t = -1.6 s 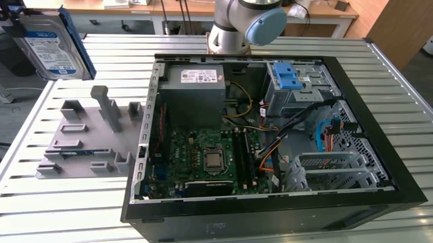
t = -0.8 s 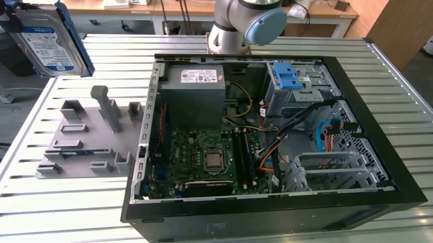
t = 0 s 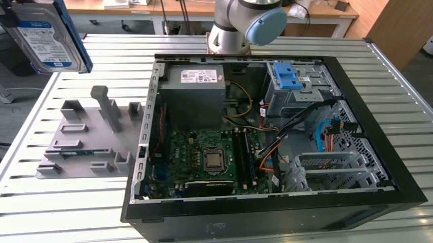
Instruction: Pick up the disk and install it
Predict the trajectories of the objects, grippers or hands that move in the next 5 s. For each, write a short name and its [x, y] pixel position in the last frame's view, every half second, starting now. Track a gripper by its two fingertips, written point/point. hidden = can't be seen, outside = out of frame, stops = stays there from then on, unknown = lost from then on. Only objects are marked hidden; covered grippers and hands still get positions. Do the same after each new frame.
hard disk in blue caddy: [47, 38] [45, 34] [43, 30] [41, 26] [39, 22] [37, 19] [37, 19] [36, 20] [34, 22] [31, 24] [31, 25]
gripper: [23, 21]/[15, 29] [20, 17]/[13, 25] [18, 13]/[10, 21] [15, 9]/[7, 17] [12, 4]/[4, 12] outside/[1, 8] outside/[1, 8] outside/[0, 8] [7, 2]/outside [4, 4]/outside [2, 6]/outside

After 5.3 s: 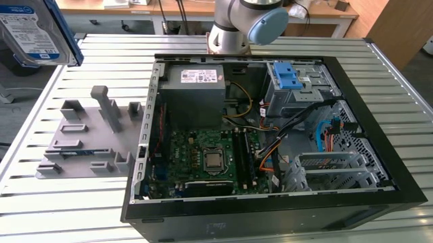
hard disk in blue caddy: [30, 26] [33, 26] [37, 26] [41, 26] stops
gripper: [3, 6]/outside [6, 6]/outside [10, 6]/[1, 14] [14, 6]/[5, 14] [18, 6]/[10, 14] [17, 3]/[8, 12] outside/[5, 7] outside/[4, 6] outside/[1, 8] stops

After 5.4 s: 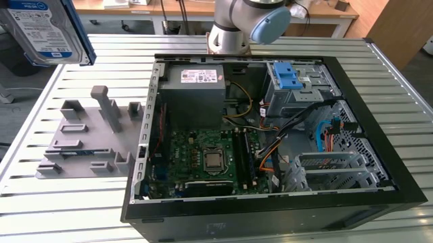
hard disk in blue caddy: [44, 23] [50, 23] [55, 23] [61, 24] [68, 24] [75, 24] [83, 24] [90, 24] [97, 25] [103, 25] [106, 25]
gripper: [14, 1]/[5, 10] [20, 2]/[11, 10] [26, 2]/[17, 10] [32, 2]/[23, 10] [39, 2]/[31, 10] [48, 2]/[40, 10] [56, 2]/[49, 10] [64, 2]/[57, 11] [72, 2]/[66, 11] [79, 2]/[73, 11] [82, 3]/[77, 11]

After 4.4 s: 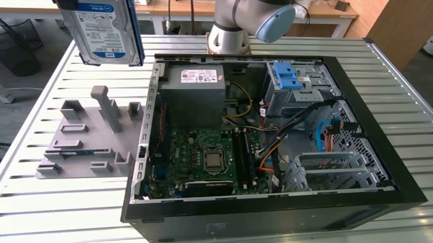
hard disk in blue caddy: [103, 25] [106, 25] [108, 27] [108, 29] [108, 31] [110, 33] [117, 35] [124, 36] [131, 38] [144, 38] [155, 39]
gripper: [78, 2]/[72, 11] [82, 2]/[76, 11] [83, 4]/[78, 12] [83, 5]/[77, 14] [83, 8]/[77, 17] [83, 10]/[77, 19] [83, 13]/[77, 22] [91, 14]/[85, 23] [105, 14]/[100, 24] [120, 15]/[116, 24] [136, 16]/[132, 25]

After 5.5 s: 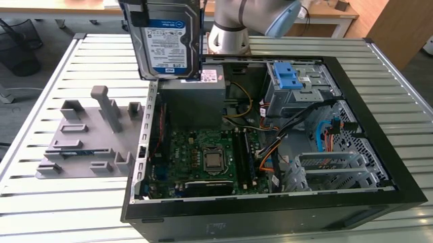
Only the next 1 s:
hard disk in blue caddy: [166, 41] [171, 43] [174, 47]
gripper: [145, 17]/[142, 27] [149, 20]/[146, 30] [152, 25]/[150, 35]

